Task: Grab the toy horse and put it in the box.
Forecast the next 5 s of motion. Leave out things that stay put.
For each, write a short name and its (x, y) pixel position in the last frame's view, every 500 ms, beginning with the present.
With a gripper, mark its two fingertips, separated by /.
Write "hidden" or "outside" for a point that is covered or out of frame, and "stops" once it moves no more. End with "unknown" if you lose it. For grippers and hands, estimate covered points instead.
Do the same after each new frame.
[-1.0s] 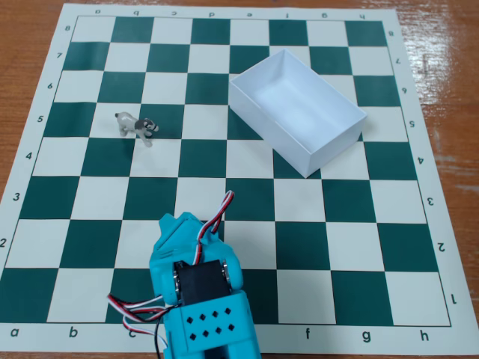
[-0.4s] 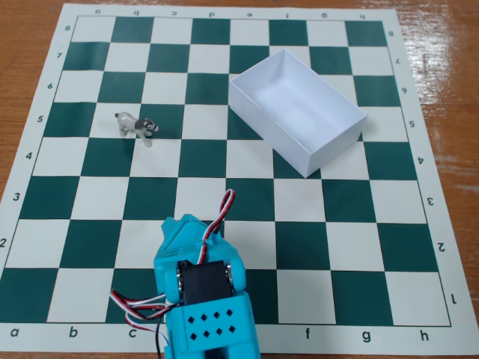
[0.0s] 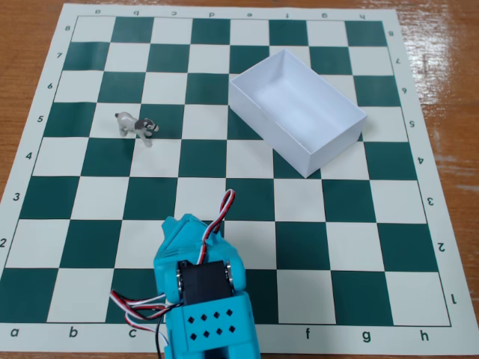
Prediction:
gray toy horse: (136, 127) (136, 127) (136, 127) (136, 127) (136, 127) (136, 127) hidden (103, 221) (103, 221) (103, 221) hidden
gripper: outside outside (217, 307)/(227, 264) (202, 209)/(210, 220) (175, 201)/(178, 219) (185, 212)/(184, 219) (175, 233)/(175, 233) (173, 220)/(173, 220) (177, 261)/(179, 252) (198, 332)/(189, 294) (172, 312)/(162, 275)

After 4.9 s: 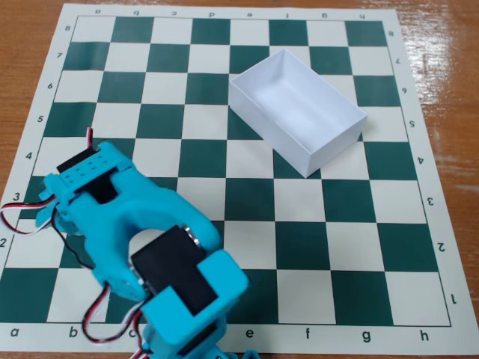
gray toy horse: hidden hidden hidden hidden (302, 82) (292, 104) (287, 115) stops
gripper: (174, 312)/(163, 274) (164, 299)/(160, 283) (190, 312)/(190, 312) (221, 285)/(221, 285) (258, 203)/(258, 203) (239, 216)/(246, 214) outside outside outside outside outside

